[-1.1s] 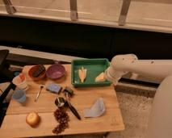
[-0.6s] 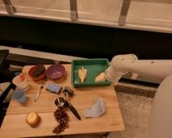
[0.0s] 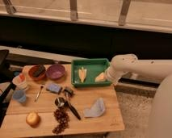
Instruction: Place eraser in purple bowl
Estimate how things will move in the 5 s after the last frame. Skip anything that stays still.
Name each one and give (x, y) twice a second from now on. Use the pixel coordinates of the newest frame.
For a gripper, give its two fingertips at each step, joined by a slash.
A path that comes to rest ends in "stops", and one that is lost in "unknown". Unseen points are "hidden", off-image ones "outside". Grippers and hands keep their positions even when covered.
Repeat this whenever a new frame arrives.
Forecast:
robot's right gripper: (98, 80)/(115, 83) (98, 80)/(115, 83) (98, 80)/(115, 83) (90, 75)/(107, 76) (74, 69)/(91, 69) (66, 69)/(82, 67) (69, 70)/(86, 68) (67, 69)/(83, 65) (54, 64)/(69, 61) (46, 63)/(60, 60) (47, 63)/(61, 60)

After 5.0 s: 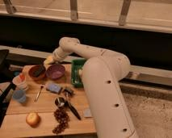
black eraser: (39, 71) (39, 71) (39, 71) (39, 71) (38, 71) (38, 71) (41, 70) (50, 68) (58, 67) (59, 66) (61, 69)
red bowl: (37, 73) (37, 73) (37, 73) (37, 73) (37, 73) (37, 73) (38, 73) (42, 73) (44, 73) stops
purple bowl: (56, 72) (56, 72) (56, 72) (56, 72) (56, 72) (56, 72) (57, 72) (60, 71) (62, 71) stops
robot's right gripper: (47, 63)/(61, 60) (42, 63)/(56, 59) (36, 66)/(49, 60) (34, 69)/(46, 63) (36, 69)/(46, 64) (40, 68)/(43, 67) (43, 66)/(44, 65) (52, 64)/(53, 64) (62, 63)/(63, 63) (62, 62)/(63, 62) (62, 66)/(68, 66)

